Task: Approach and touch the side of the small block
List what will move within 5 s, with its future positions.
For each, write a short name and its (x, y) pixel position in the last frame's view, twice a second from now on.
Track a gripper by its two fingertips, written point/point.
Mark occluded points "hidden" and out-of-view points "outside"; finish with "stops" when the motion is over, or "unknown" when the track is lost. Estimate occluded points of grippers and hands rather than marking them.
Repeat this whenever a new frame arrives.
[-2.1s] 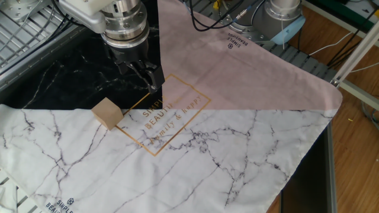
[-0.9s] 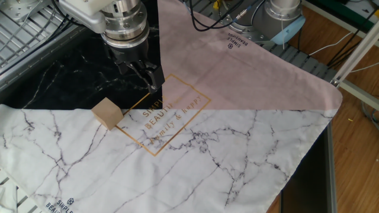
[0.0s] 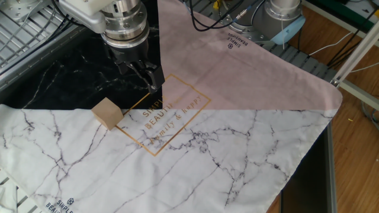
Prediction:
gripper: (151, 88)/(125, 71) (131, 90)/(131, 90) (115, 101)/(115, 101) (107, 108)/(106, 107) (95, 117)/(95, 117) (88, 118)/(88, 117) (90, 117)/(89, 117) (99, 113)/(99, 113) (88, 118)/(88, 118) (83, 125)/(83, 125) (84, 125)/(84, 125)

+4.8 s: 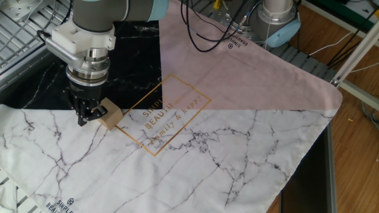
gripper: (83, 124)/(83, 124) (86, 126)/(86, 126) (89, 125)/(88, 125) (91, 125)/(90, 125) (93, 122)/(93, 122) (94, 121)/(94, 121) (96, 120)/(95, 119) (97, 117)/(96, 117) (98, 115)/(98, 115) (99, 114)/(99, 114) (91, 119)/(91, 119)

